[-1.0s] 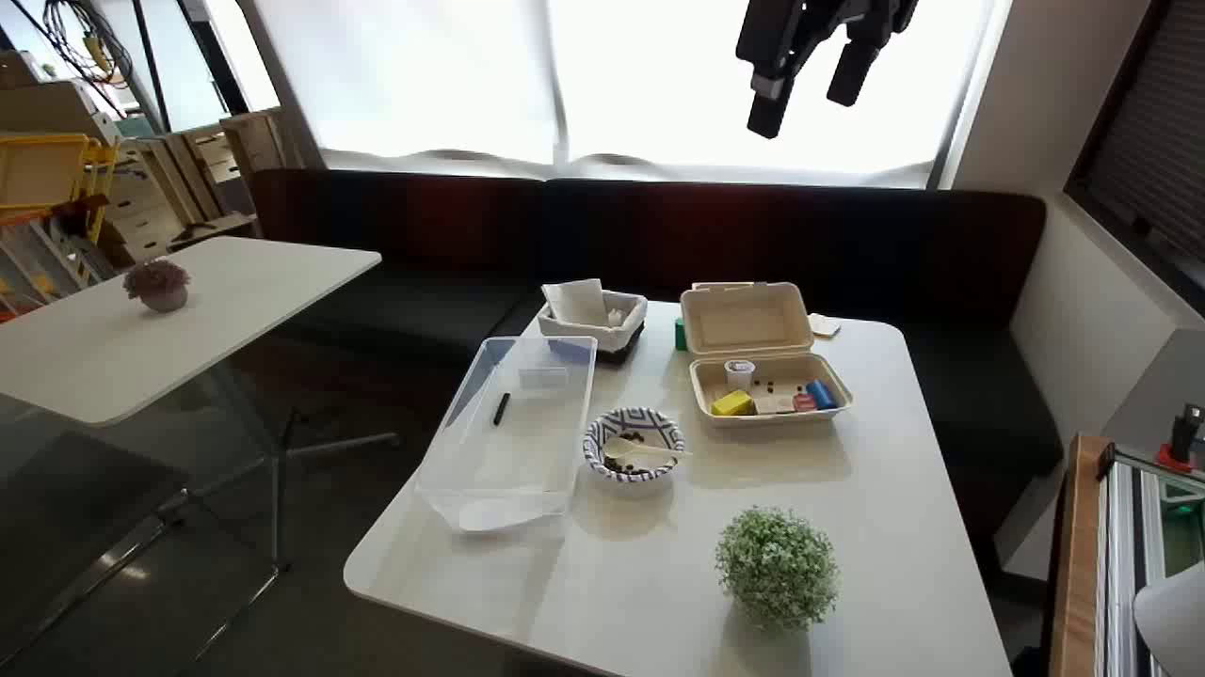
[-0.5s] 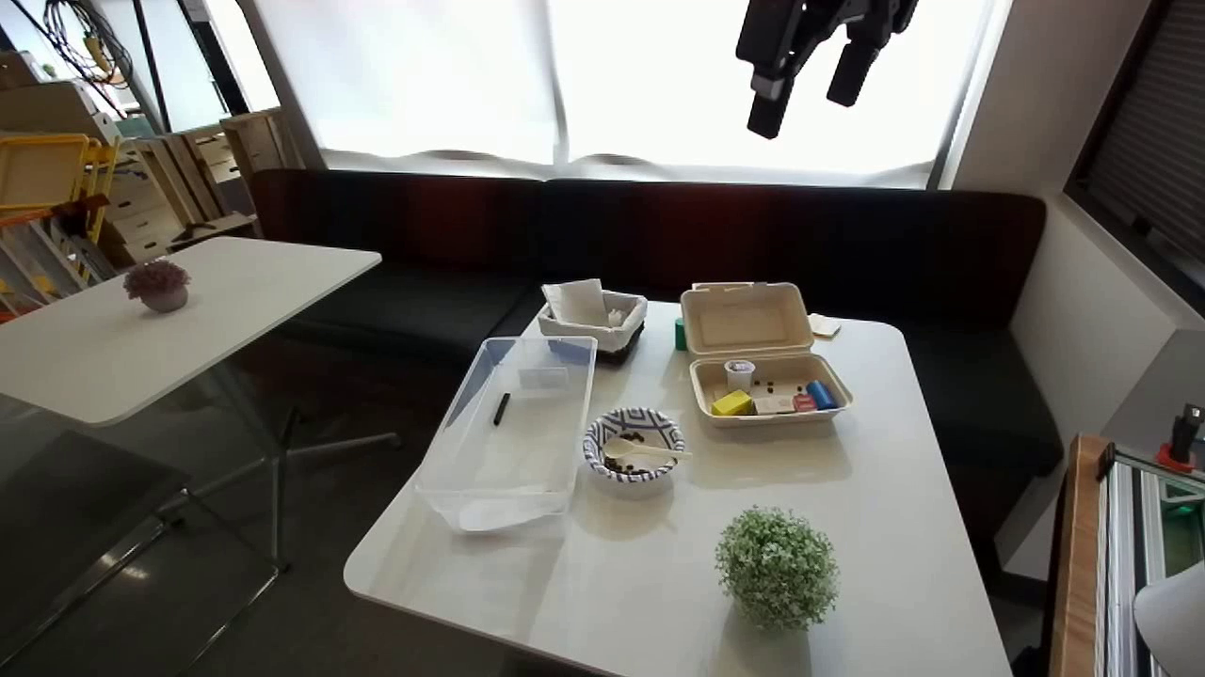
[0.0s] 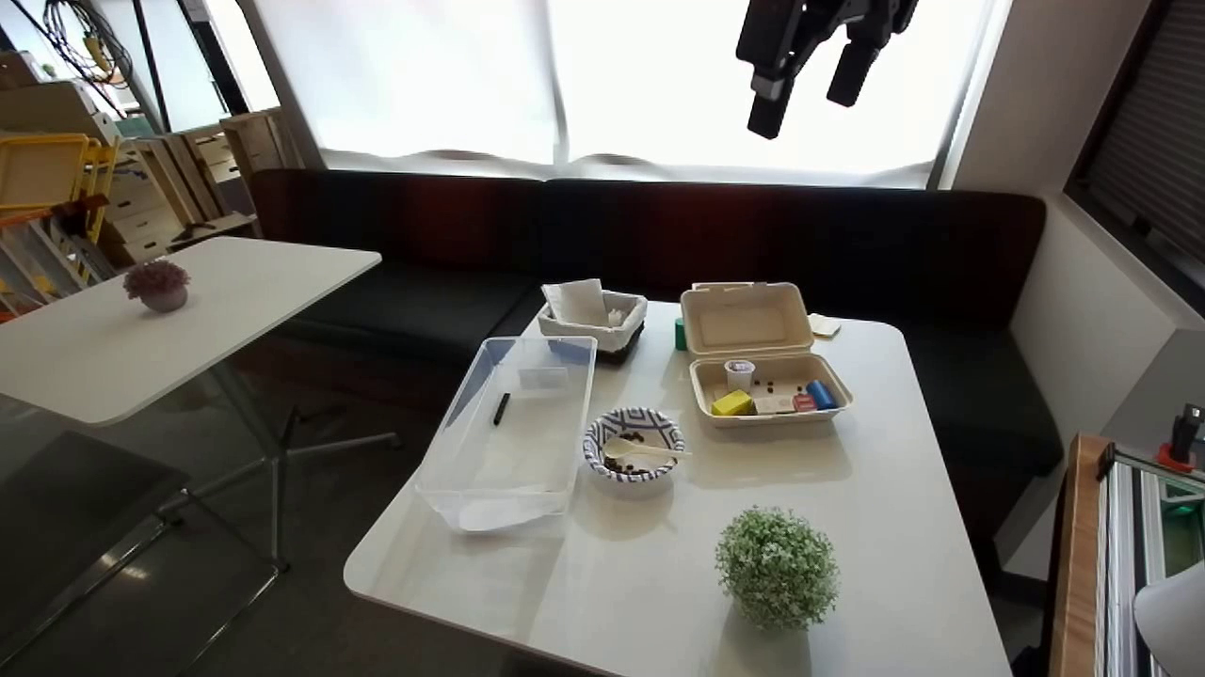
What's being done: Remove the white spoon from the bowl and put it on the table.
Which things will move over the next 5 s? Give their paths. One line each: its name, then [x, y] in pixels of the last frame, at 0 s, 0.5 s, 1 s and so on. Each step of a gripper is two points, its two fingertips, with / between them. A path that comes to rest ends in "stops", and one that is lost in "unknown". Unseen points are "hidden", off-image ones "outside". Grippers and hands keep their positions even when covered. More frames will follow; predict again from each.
gripper: [836, 102]/[766, 132] [799, 164]/[734, 202] [760, 222]/[708, 257] [720, 294]/[684, 338] [709, 324]/[677, 368] [708, 342]/[677, 386] [680, 381]/[652, 422] [661, 404]/[635, 444] [649, 421]/[628, 454] [649, 436]/[633, 461] [645, 443]/[637, 458]

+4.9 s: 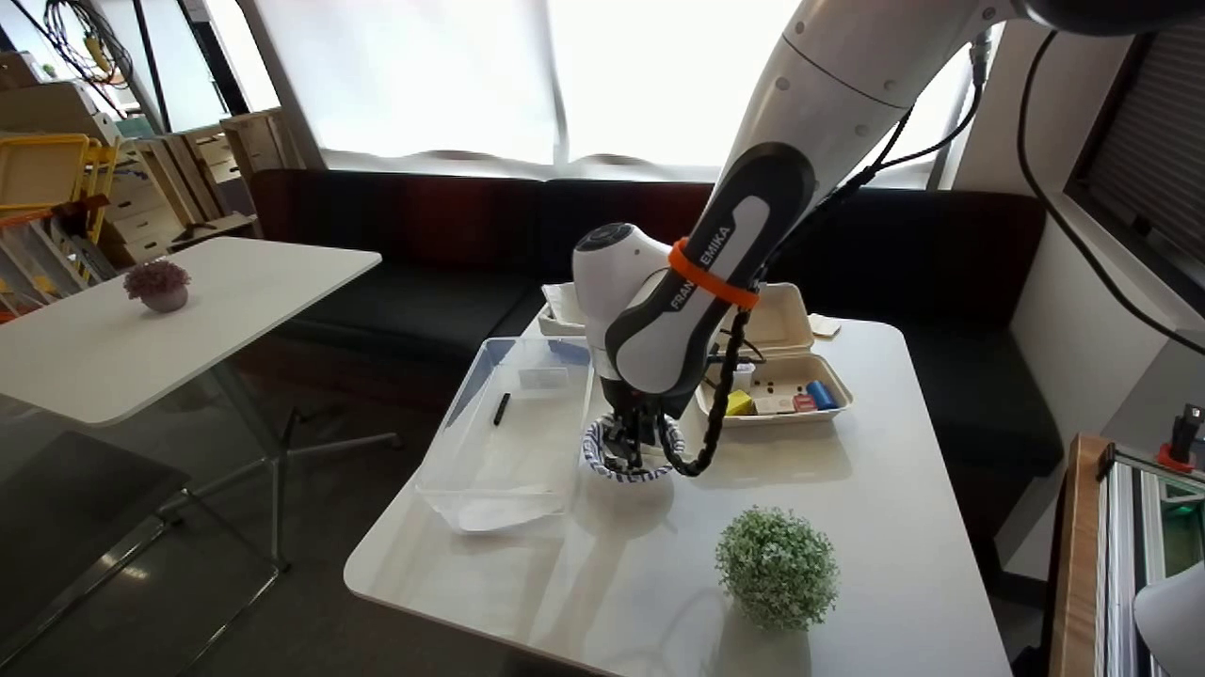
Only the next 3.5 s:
white plastic spoon: [646, 449] [641, 433] [643, 418] [692, 407] [731, 429] [766, 461] [760, 471] [752, 481]
gripper: [648, 441]/[636, 462] [638, 433]/[634, 439] [637, 400]/[631, 406] [682, 390]/[677, 394] [743, 442]/[740, 448] [762, 457]/[759, 463] [752, 464]/[749, 470] [742, 444]/[731, 466]

